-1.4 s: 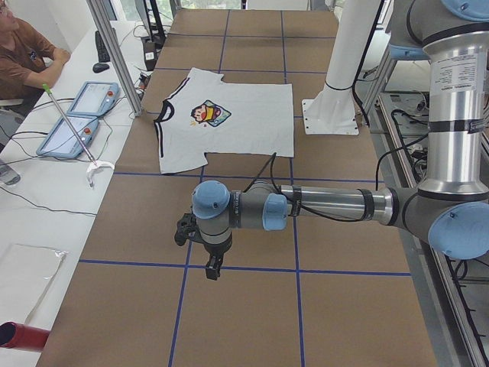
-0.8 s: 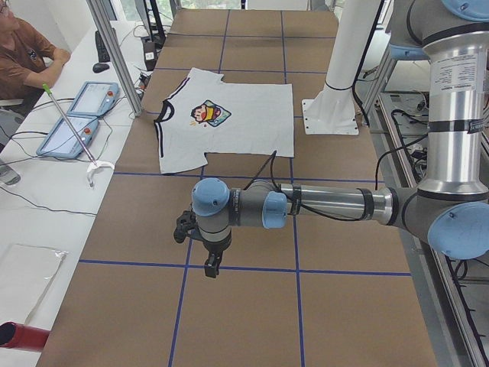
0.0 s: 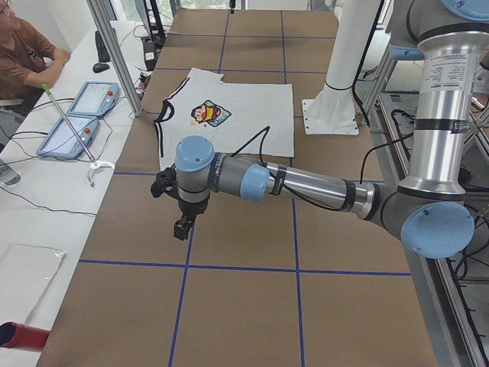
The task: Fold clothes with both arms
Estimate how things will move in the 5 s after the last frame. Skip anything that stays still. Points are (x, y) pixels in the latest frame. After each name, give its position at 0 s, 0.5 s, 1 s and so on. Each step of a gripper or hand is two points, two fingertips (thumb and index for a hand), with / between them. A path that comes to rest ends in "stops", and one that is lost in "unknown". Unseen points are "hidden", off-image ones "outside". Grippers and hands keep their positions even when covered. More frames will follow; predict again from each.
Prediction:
robot's left gripper: (185, 237)/(200, 214) (174, 224)/(190, 202) (173, 222)/(189, 200) (171, 219)/(187, 197) (168, 215)/(185, 194) (168, 214)/(185, 193) (167, 213)/(183, 191) (165, 211)/(182, 189) stops
robot's right gripper: (233, 14)/(232, 8) (224, 26)/(221, 20) (209, 44)/(208, 38) (200, 62)/(199, 54) (196, 68)/(195, 61) (197, 71)/(196, 64) stops

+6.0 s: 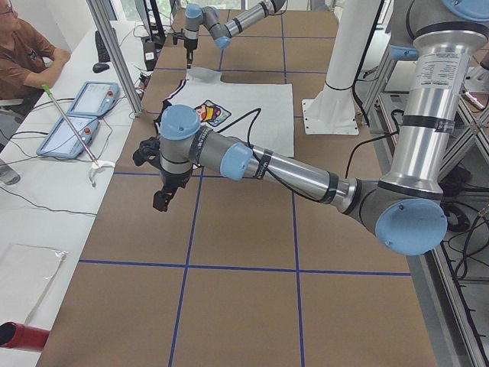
human hand on the left: (58, 50)/(68, 53) (58, 50)/(68, 53) (58, 50)/(68, 53) (58, 50)/(68, 53) (58, 50)/(68, 53) (58, 50)/(68, 53) (58, 50)/(68, 53) (58, 50)/(68, 53) (36, 33)/(42, 31) (18, 24)/(22, 18) (10, 29)/(14, 24)
robot's left gripper: (164, 209)/(181, 188) (164, 210)/(181, 189) (164, 211)/(181, 190) (165, 212)/(182, 191) (165, 214)/(182, 192) (161, 210)/(178, 188) (166, 179)/(178, 159) (173, 167)/(179, 147) (160, 171)/(165, 153) (163, 172)/(168, 156) (166, 176)/(171, 162)
robot's right gripper: (189, 68)/(189, 68) (192, 73)/(192, 73) (193, 80)/(193, 80) (187, 92)/(187, 92) (188, 98)/(188, 97) (187, 99)/(190, 92) (191, 83)/(195, 74) (204, 60)/(206, 52) (218, 48)/(219, 41) stops

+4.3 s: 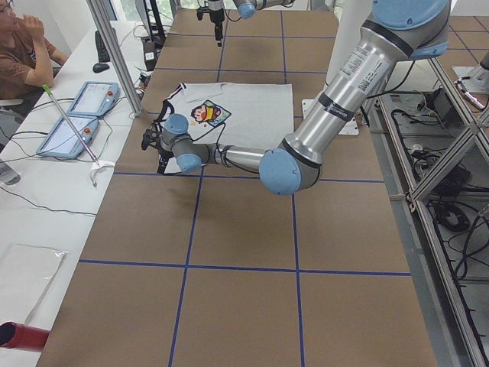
human hand on the left: (21, 22)/(24, 17) (13, 28)/(16, 22) (4, 33)/(8, 27) stops
robot's left gripper: (161, 172)/(166, 155) (166, 175)/(171, 160) (167, 177)/(170, 166) (168, 174)/(169, 168) (167, 165)/(168, 164) (167, 154)/(167, 153) (175, 134)/(175, 134) (182, 127)/(182, 126) (182, 124)/(182, 123) (184, 125)/(184, 121) (184, 125)/(184, 111)

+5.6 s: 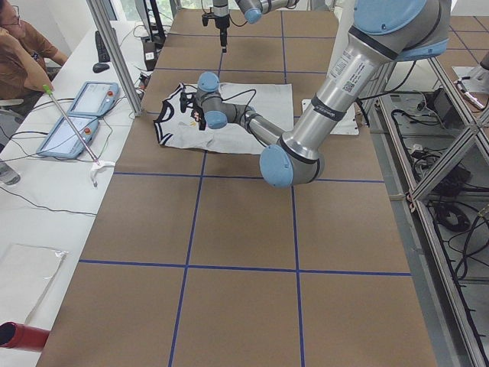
robot's left gripper: (201, 129)/(201, 112) (222, 130)/(222, 113) (232, 129)/(233, 111) (234, 126)/(236, 108) stops
robot's right gripper: (225, 53)/(226, 46) (242, 57)/(243, 49) (264, 74)/(264, 66) (277, 81)/(277, 74) (282, 84)/(282, 76) (287, 87)/(286, 79) (289, 90)/(288, 83) (290, 90)/(289, 84) (291, 89)/(290, 85) stops

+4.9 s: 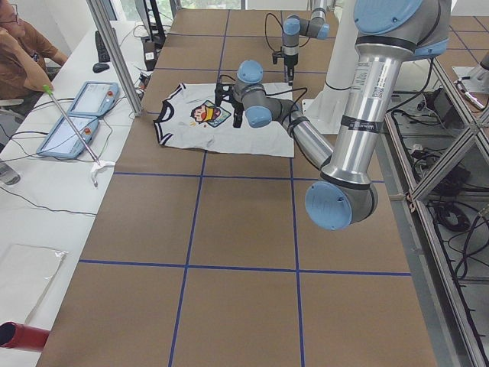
robot's left gripper: (235, 125)/(236, 107) (246, 134)/(246, 116) (275, 146)/(272, 130) (291, 155)/(286, 140) (292, 159)/(287, 146) (292, 159)/(288, 148) (295, 160)/(291, 150) (295, 160)/(291, 150) (295, 161)/(291, 151) (294, 159)/(291, 152) (293, 157)/(291, 152)
robot's right gripper: (291, 86)/(290, 85) (290, 85)/(290, 84) (285, 82)/(285, 82) (284, 82)/(284, 81) (283, 81)/(283, 81) stops

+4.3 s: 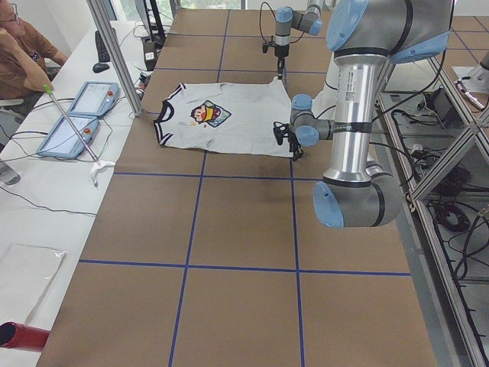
white cartoon-print T-shirt: (227, 119) (227, 119) (227, 118) (227, 117) (226, 116) (235, 115) (245, 114) (256, 113) (252, 115) (242, 118) (239, 119)
robot's left gripper: (294, 160)/(291, 151) (293, 157)/(291, 152) (292, 157)/(290, 152) (290, 153)/(290, 152) (292, 143)/(291, 143) (294, 131)/(294, 131) (310, 116)/(310, 116) (326, 107)/(326, 107) (307, 109)/(306, 108) (276, 114)/(275, 113) (251, 122)/(250, 122)
robot's right gripper: (280, 80)/(280, 79) (280, 80)/(280, 79) (280, 80)/(280, 79) (280, 79)/(280, 79) (278, 75)/(278, 75) (280, 64)/(280, 63) (292, 50)/(292, 50) (299, 44)/(299, 44) (281, 45)/(281, 45) (255, 48)/(255, 48) (233, 55)/(234, 55)

